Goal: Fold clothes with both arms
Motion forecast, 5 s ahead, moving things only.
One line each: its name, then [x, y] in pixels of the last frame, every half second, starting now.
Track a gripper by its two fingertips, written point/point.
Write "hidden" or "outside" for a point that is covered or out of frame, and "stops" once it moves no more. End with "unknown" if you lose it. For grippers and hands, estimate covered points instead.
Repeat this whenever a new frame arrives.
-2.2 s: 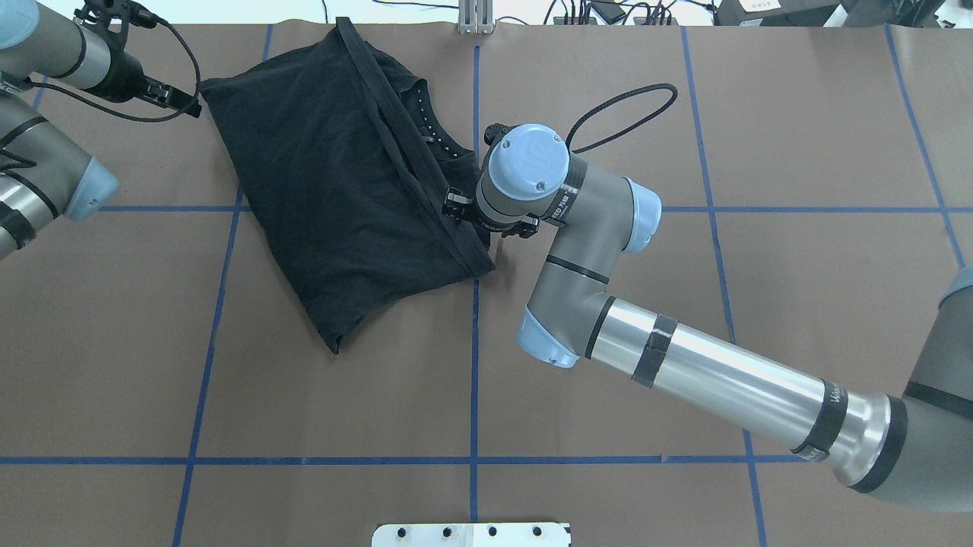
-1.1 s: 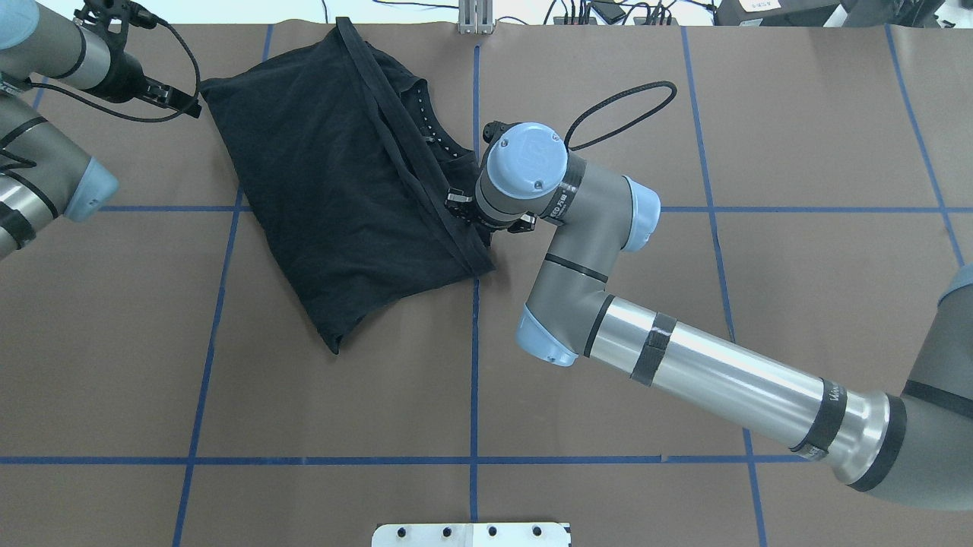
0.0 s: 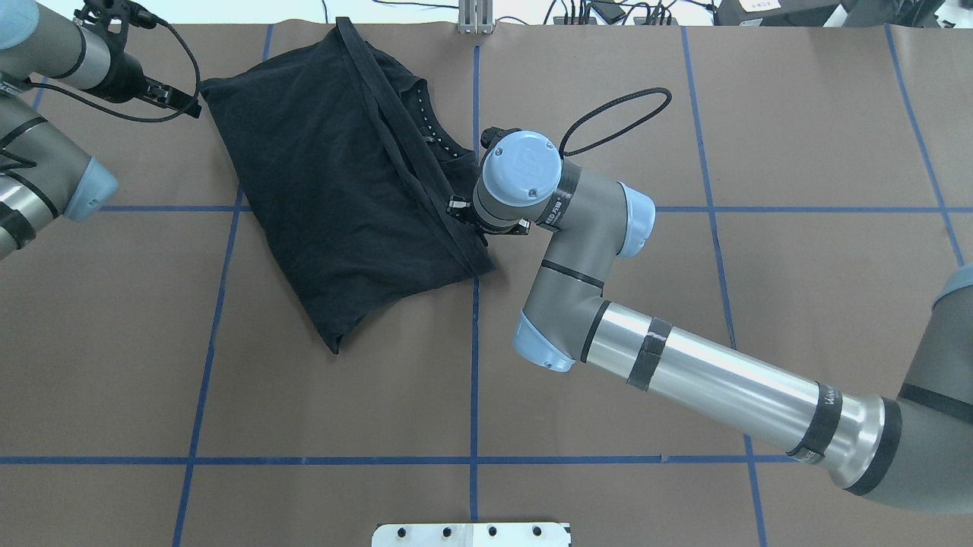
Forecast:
black garment: [350, 182] [356, 190] [389, 232] [401, 255] stops
robot's right gripper: [479, 227]/[481, 227] [476, 231]/[477, 232] [506, 302]/[508, 303] [505, 356]/[507, 356] [497, 350]/[521, 355] [458, 311]/[515, 318] [446, 319]/[504, 318] [464, 358]/[518, 348] [466, 367]/[511, 355] [463, 373]/[506, 360] [476, 372]/[512, 358]

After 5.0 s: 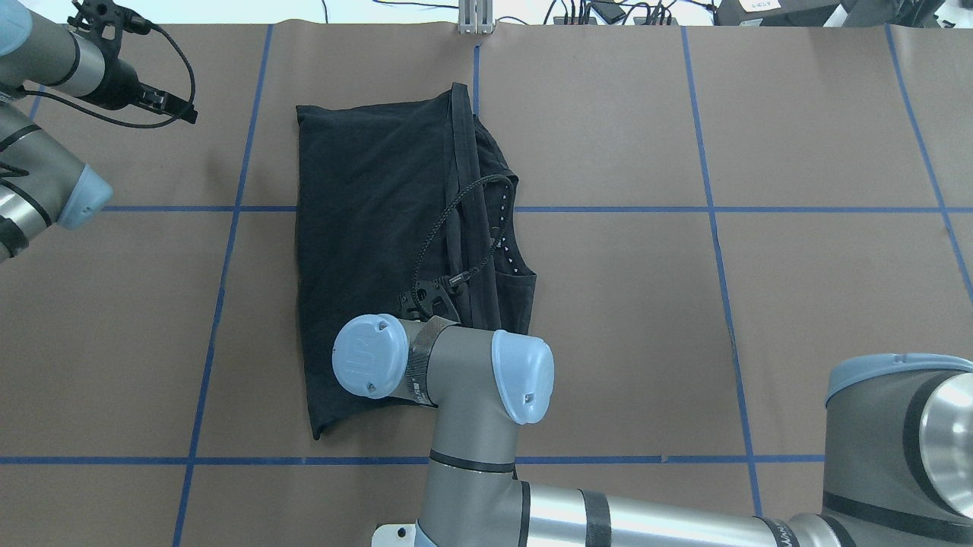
black garment: [404, 258] [404, 258] [404, 258] [404, 258] [404, 258] [404, 258] [404, 258] [407, 261] [422, 274] [432, 283] [432, 283]
robot's right gripper: [477, 371]/[512, 358] [492, 358]/[525, 343] [543, 370]/[578, 354] [522, 369]/[559, 352] [464, 372]/[500, 356] [470, 389]/[506, 374] [484, 397]/[516, 383] [508, 385]/[508, 385] [565, 394]/[566, 394] [567, 401]/[589, 393] [513, 372]/[569, 353]

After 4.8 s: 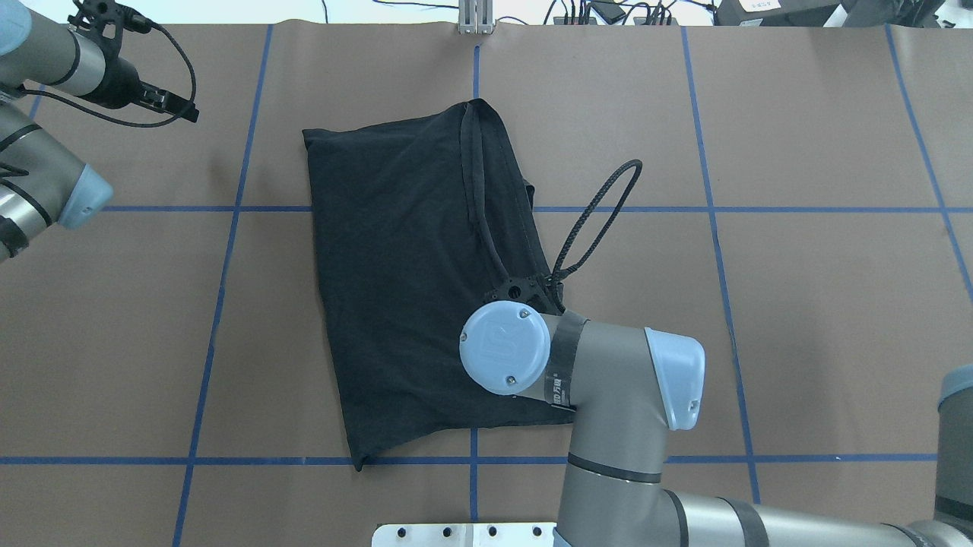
black garment: [432, 283] [432, 283] [432, 283] [432, 283] [432, 283] [432, 283] [440, 287] [455, 296] stops
robot's right gripper: [540, 385]/[585, 370] [504, 363]/[558, 344] [520, 362]/[574, 341] [530, 360]/[574, 342] [548, 357]/[552, 356] [550, 357]/[550, 357] [590, 367]/[590, 367] [591, 378]/[609, 371] [532, 333]/[584, 317] [519, 294]/[570, 274] [537, 283]/[588, 259]

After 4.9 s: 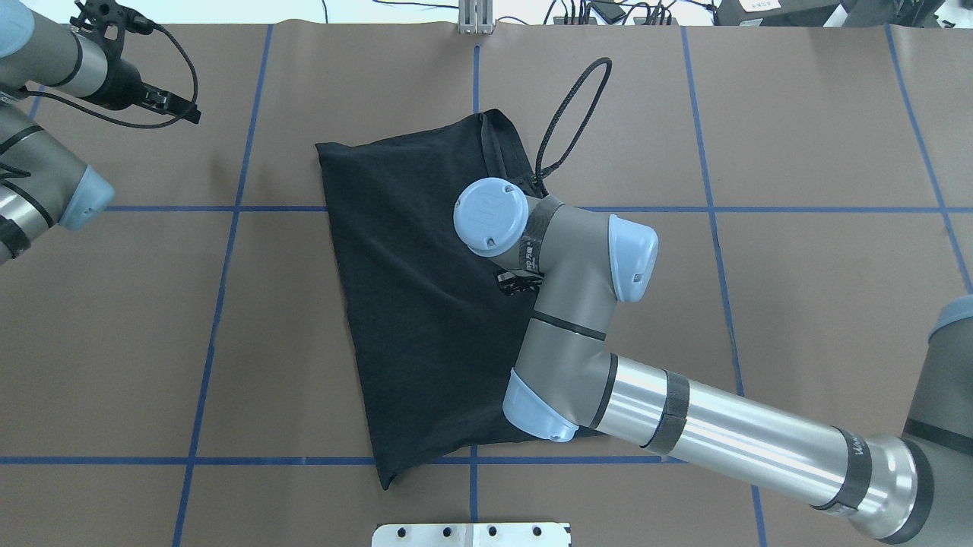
robot's left gripper: [153, 104]/[199, 119] [154, 103]/[200, 119] [154, 103]/[200, 119] [155, 103]/[201, 118] [154, 103]/[200, 118] [155, 103]/[201, 119] [155, 103]/[201, 119] [174, 108]/[220, 117] [239, 192]/[284, 189] [302, 322]/[349, 308] [335, 422]/[380, 396]
robot's right gripper: [534, 285]/[584, 262] [559, 273]/[608, 248] [596, 260]/[647, 232] [551, 280]/[602, 256] [536, 308]/[587, 286] [553, 283]/[604, 260] [583, 267]/[634, 243] [589, 243]/[641, 221] [592, 226]/[648, 209] [620, 243]/[676, 230] [621, 245]/[677, 233]

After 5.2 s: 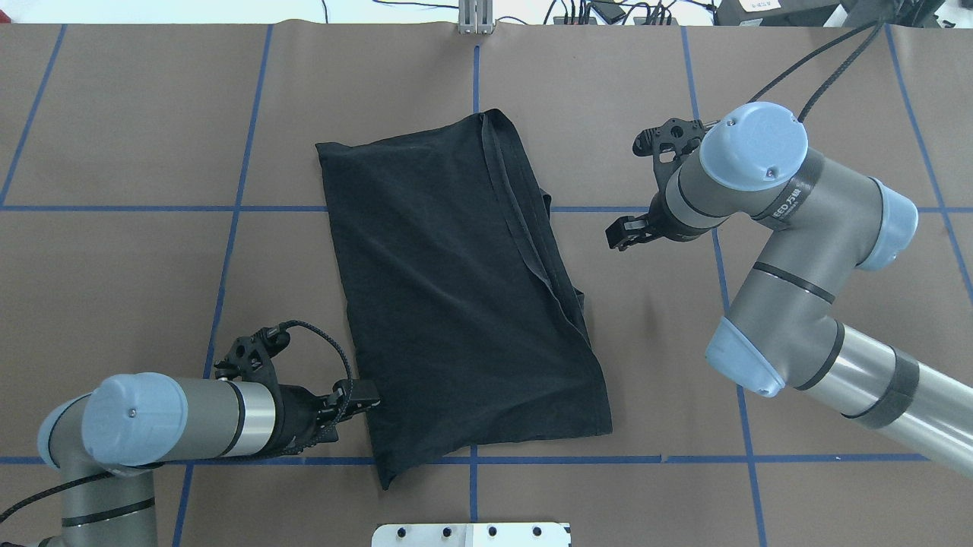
robot's left gripper: [343, 443]/[388, 413] [369, 475]/[405, 446] [382, 489]/[411, 465] [387, 487]/[409, 469] [387, 481]/[408, 465] [383, 470]/[406, 453] [390, 466]/[399, 459] [395, 464]/[396, 463] stops
robot's right gripper: [621, 245]/[677, 233] [621, 245]/[677, 233] [620, 245]/[677, 234] [621, 245]/[677, 234] [621, 245]/[677, 234] [622, 246]/[678, 235] [622, 247]/[679, 236] [597, 269]/[655, 269] [547, 312]/[604, 317] [540, 333]/[592, 337] [548, 333]/[591, 335]

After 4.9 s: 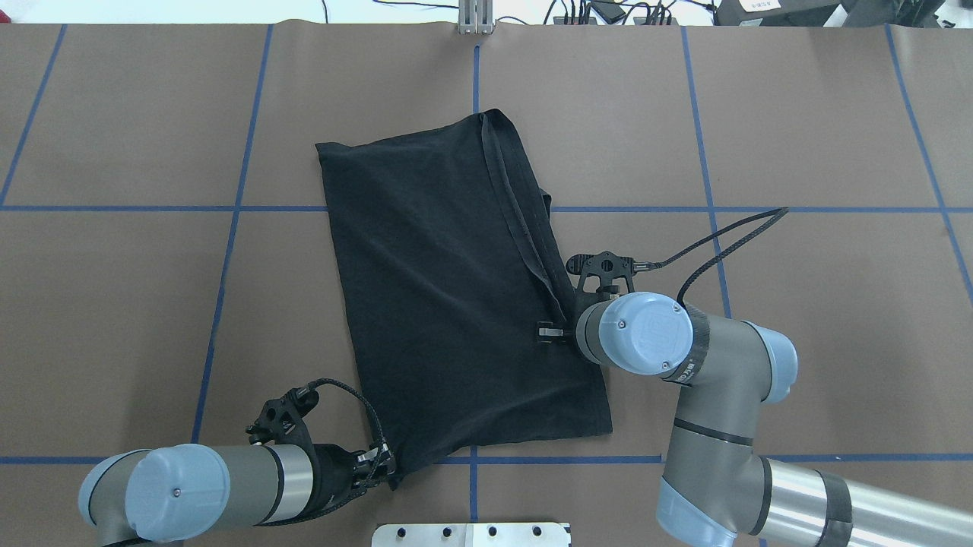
black garment: [455, 296] [455, 296] [455, 296] [459, 299] [475, 314] [491, 329] [488, 298] [482, 256] [475, 241] [465, 219] [462, 210]
robot's left gripper: [397, 470]/[398, 470] [397, 470]/[398, 470] [397, 470]/[398, 469] [400, 471]/[401, 470] [405, 478]/[406, 478] [396, 457]/[397, 456] [401, 354]/[402, 353] [396, 240]/[397, 239] [372, 160]/[373, 159] [371, 138]/[371, 138] [377, 127]/[378, 126]
robot's right gripper: [547, 333]/[591, 335] [559, 331]/[573, 332] [565, 330]/[568, 330] [567, 334]/[570, 334] [592, 370]/[595, 370] [590, 371]/[593, 371] [574, 310]/[577, 310] [556, 252]/[558, 253] [537, 207]/[540, 208] [540, 195]/[543, 196] [546, 198]/[549, 198]

